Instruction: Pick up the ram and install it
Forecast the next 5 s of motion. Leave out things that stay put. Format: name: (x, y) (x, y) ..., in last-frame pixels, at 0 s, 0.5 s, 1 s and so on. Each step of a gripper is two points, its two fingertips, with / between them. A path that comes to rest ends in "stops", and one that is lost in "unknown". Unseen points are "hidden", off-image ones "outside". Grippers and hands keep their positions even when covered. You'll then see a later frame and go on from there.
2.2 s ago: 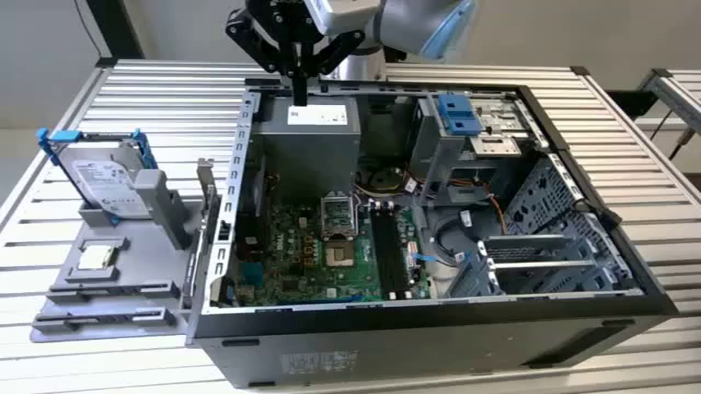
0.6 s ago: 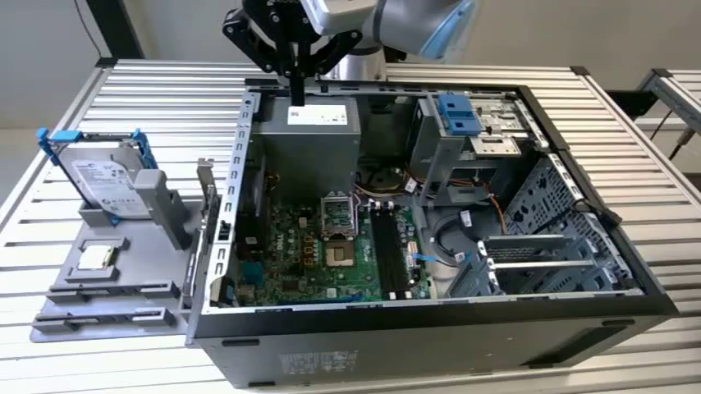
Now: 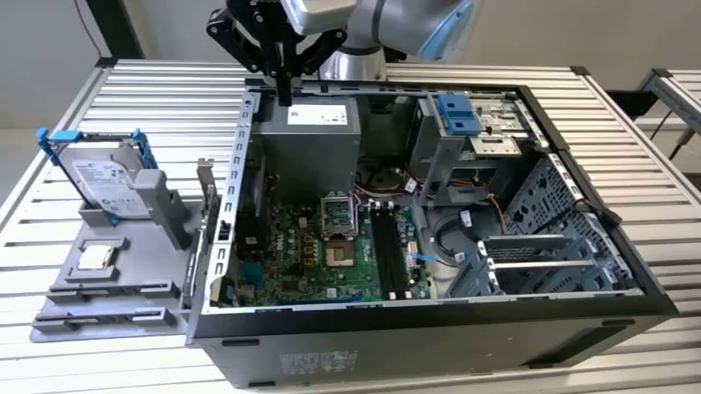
black robot gripper: (283, 105)/(288, 105) (271, 105)/(277, 105) (259, 105)/(265, 105) (248, 106)/(253, 106) (237, 108)/(244, 108) (228, 108)/(234, 108) (216, 109)/(222, 109) (202, 110)/(208, 110) (186, 112)/(193, 112) (170, 113)/(176, 113) (155, 115)/(162, 115)

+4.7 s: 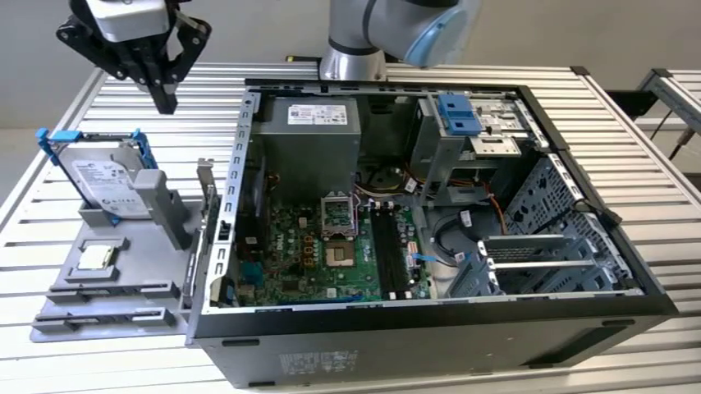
black robot gripper: (163, 114)/(170, 114) (149, 115)/(156, 115) (134, 117)/(142, 117) (120, 118)/(127, 118) (105, 119)/(111, 119) (95, 120)/(102, 120) (87, 121)/(94, 121) (78, 122)/(86, 122) (72, 126)/(79, 126) (67, 133)/(75, 133) (63, 140)/(70, 140)

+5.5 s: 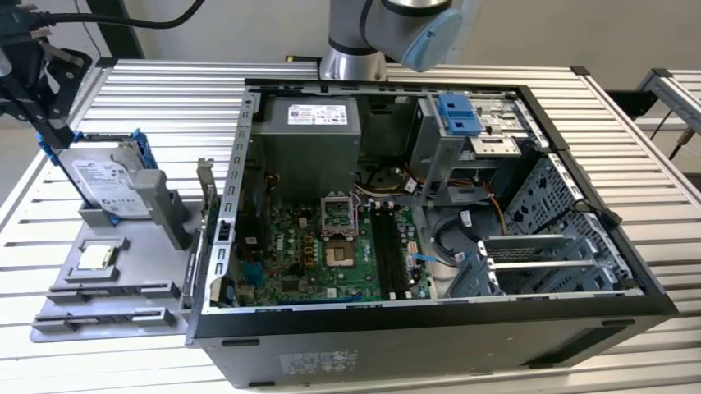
black robot gripper: (58, 148)/(66, 148) (49, 161)/(57, 161) (40, 176)/(48, 176) (31, 193)/(38, 193) (25, 201)/(33, 201) stops

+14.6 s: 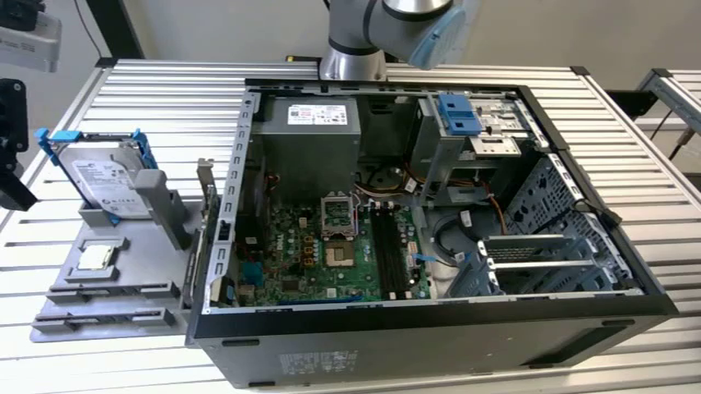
black robot gripper: (28, 208)/(35, 201) (29, 208)/(35, 201) (29, 208)/(36, 201) (29, 208)/(36, 201) (29, 208)/(36, 201) (27, 211)/(38, 198) (23, 217)/(40, 193) (20, 221)/(42, 189) (25, 224)/(45, 193) (31, 229)/(50, 199) (35, 234)/(54, 204)

